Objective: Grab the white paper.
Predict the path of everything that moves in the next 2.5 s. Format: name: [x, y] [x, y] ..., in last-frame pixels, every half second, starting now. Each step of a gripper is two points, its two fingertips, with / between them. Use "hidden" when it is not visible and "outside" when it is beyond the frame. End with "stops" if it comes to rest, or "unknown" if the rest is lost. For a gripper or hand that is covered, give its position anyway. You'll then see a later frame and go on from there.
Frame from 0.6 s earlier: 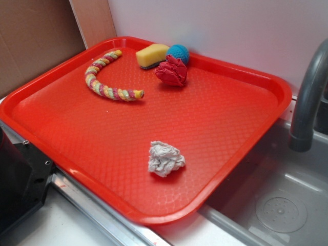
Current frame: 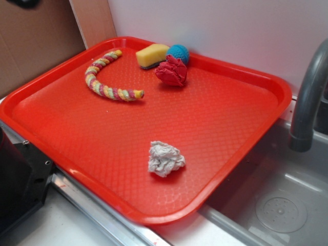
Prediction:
crumpled white paper: [166, 159] [166, 159] [166, 159] [174, 168] [177, 166] [132, 99]
robot's right gripper: [17, 5]/[37, 16] [114, 95]/[113, 131] [142, 135]/[139, 169] [173, 169]/[164, 206] [168, 174]/[165, 194] [111, 92]/[111, 102]

